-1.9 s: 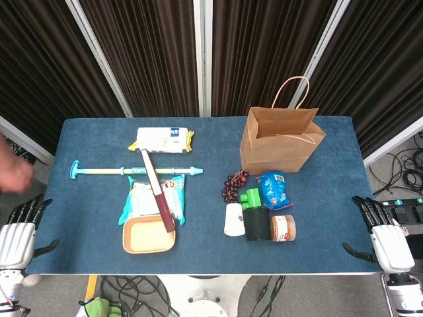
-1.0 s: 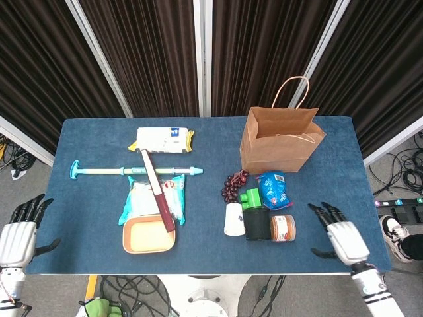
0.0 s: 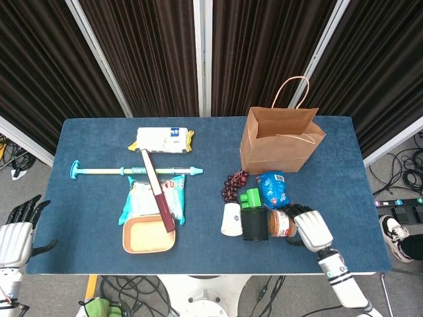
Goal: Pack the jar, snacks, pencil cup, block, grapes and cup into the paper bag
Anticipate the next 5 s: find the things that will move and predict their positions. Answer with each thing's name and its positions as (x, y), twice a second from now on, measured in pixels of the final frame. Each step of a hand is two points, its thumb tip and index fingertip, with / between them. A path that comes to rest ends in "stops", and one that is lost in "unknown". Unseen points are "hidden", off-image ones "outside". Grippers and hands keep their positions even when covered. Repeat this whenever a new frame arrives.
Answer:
clear jar with orange contents: (282, 223) (297, 178) (319, 110) (292, 120) hidden hidden hidden hidden hidden hidden hidden
blue snack bag: (274, 190) (274, 190) (274, 190) (274, 190) (274, 190) (274, 190) (274, 190) (274, 190) (271, 190) (269, 186) (270, 171)
right robot hand: (286, 238)/(278, 209) (298, 196)/(297, 160) (315, 131)/(338, 94) (299, 137)/(293, 98) (291, 133)/(296, 91) (286, 157)/(286, 116) (313, 215)/(305, 183) (294, 219)/(279, 183) (284, 211)/(271, 185) (277, 204)/(267, 184) (277, 193)/(270, 171)

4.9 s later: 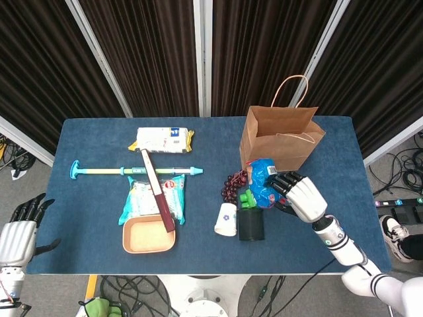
blue snack bag: (265, 183) (283, 138) (290, 111) (280, 121) hidden hidden hidden hidden hidden hidden hidden
black mesh pencil cup: (251, 224) (251, 224) (251, 224) (251, 224) (251, 224) (251, 224) (251, 224) (251, 224) (246, 225) (240, 226) (236, 229)
white paper cup: (226, 220) (226, 220) (226, 220) (226, 220) (226, 220) (226, 220) (226, 220) (226, 220) (220, 219) (215, 218) (214, 218)
right robot hand: (274, 204)/(265, 183) (286, 162)/(285, 137) (291, 135)/(293, 108) (283, 135)/(284, 111) (281, 135)/(283, 108) (270, 167)/(267, 135) (262, 214)/(246, 176) (262, 225)/(242, 188) (257, 225)/(239, 192) (253, 229)/(237, 195) (245, 232)/(234, 197)

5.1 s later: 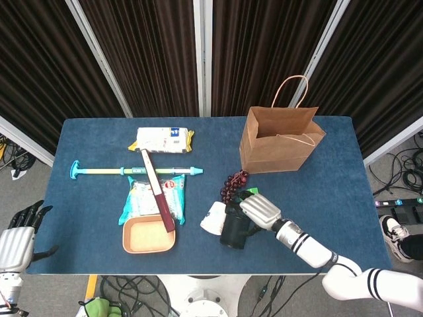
black mesh pencil cup: (235, 230) (233, 234) (236, 224) (238, 210) (248, 174) (280, 126) (301, 112) (291, 124) (290, 133) hidden (291, 133)
right robot hand: (243, 233)/(233, 197) (242, 246)/(218, 219) (242, 240)/(223, 210) (242, 227)/(226, 197) (249, 192)/(240, 160) (278, 145)/(281, 107) (299, 129)/(303, 89) (285, 132)/(288, 91) (271, 141)/(268, 96) (259, 180)/(249, 143) (265, 215)/(250, 181)

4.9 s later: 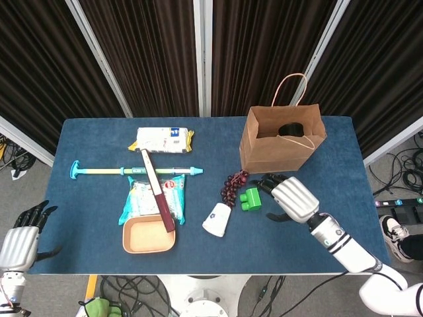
green toy block: (251, 199) (251, 199) (250, 199) (237, 195) (279, 134) (299, 117) (285, 127) (268, 133) stops
right robot hand: (266, 215)/(251, 182) (261, 214)/(246, 178) (252, 210)/(243, 182) (241, 205)/(233, 188) (276, 149)/(277, 130) (297, 134)/(302, 104) (296, 133)/(305, 84) (268, 140)/(272, 90) (241, 198)/(218, 168) (236, 196)/(218, 171) (233, 195)/(219, 176)

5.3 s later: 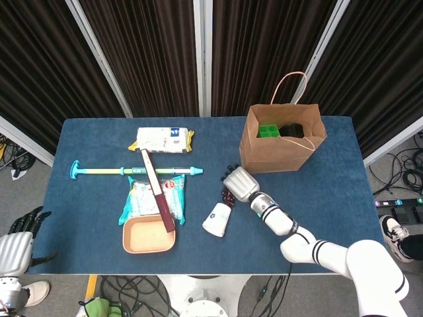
bunch of dark red grapes: (234, 187) (224, 187) (233, 166) (284, 118) (292, 120) (287, 126) stops
white paper cup: (217, 220) (217, 220) (217, 220) (217, 220) (217, 220) (217, 220) (217, 220) (217, 220) (217, 220) (218, 209) (235, 159)
right robot hand: (232, 195)/(221, 178) (228, 192)/(219, 179) (243, 173)/(232, 156) (295, 131)/(289, 105) (305, 128)/(303, 84) (281, 157)/(273, 107) (245, 201)/(225, 162) (233, 229)/(204, 203) (227, 227)/(201, 209) (227, 215)/(208, 198) (244, 170)/(233, 145)

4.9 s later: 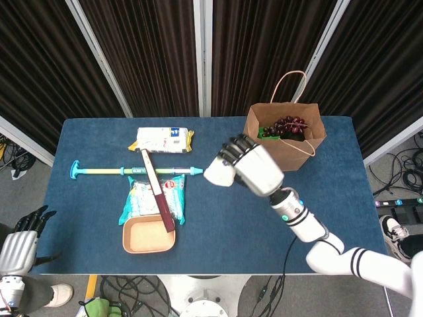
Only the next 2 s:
white paper cup: (223, 169) (284, 120) (290, 116) (269, 122) (269, 122)
left robot hand: (61, 252)/(56, 211) (63, 251)/(57, 211) (61, 252)/(56, 211) (61, 249)/(56, 209) (59, 242)/(54, 202)
right robot hand: (235, 178)/(219, 155) (283, 136)/(288, 105) (293, 132)/(299, 84) (290, 146)/(292, 99) (337, 211)/(342, 174)

